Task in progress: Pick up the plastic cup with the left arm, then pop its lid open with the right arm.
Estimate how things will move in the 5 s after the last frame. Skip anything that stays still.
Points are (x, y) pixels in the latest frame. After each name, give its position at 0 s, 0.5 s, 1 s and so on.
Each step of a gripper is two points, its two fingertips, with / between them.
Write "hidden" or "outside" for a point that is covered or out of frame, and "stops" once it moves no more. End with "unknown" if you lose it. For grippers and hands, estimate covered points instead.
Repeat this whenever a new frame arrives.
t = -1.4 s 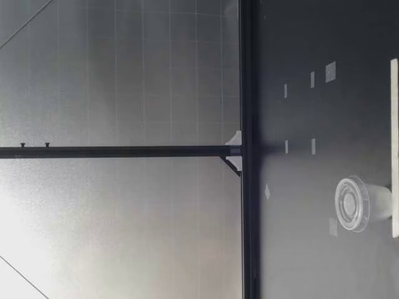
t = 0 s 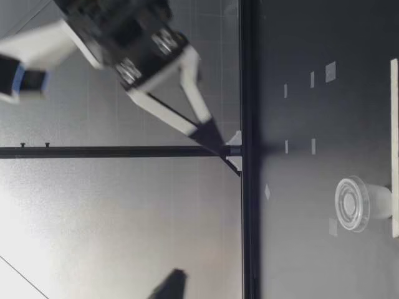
clear plastic cup with lid: (363, 204) (363, 204) (363, 204) (363, 204) (363, 202) (365, 194) (366, 197) (317, 203) (196, 212) (133, 209) (149, 215)
left gripper: (185, 273)/(178, 270) (267, 267)/(256, 257) (339, 257)/(323, 250) (373, 247)/(350, 242) (383, 228)/(359, 227) (384, 212)/(355, 213) (387, 209)/(356, 210) (338, 208)/(313, 211) (210, 211)/(203, 216) (144, 205)/(146, 211) (161, 205)/(158, 211)
right gripper: (223, 153)/(220, 151) (289, 184)/(285, 181) (329, 194)/(324, 191) (341, 195)/(336, 192) (348, 192)/(343, 189) (358, 180)/(353, 178) (360, 179)/(355, 176) (309, 161)/(317, 161) (177, 121)/(217, 126) (115, 140)/(175, 156) (0, 118)/(5, 161)

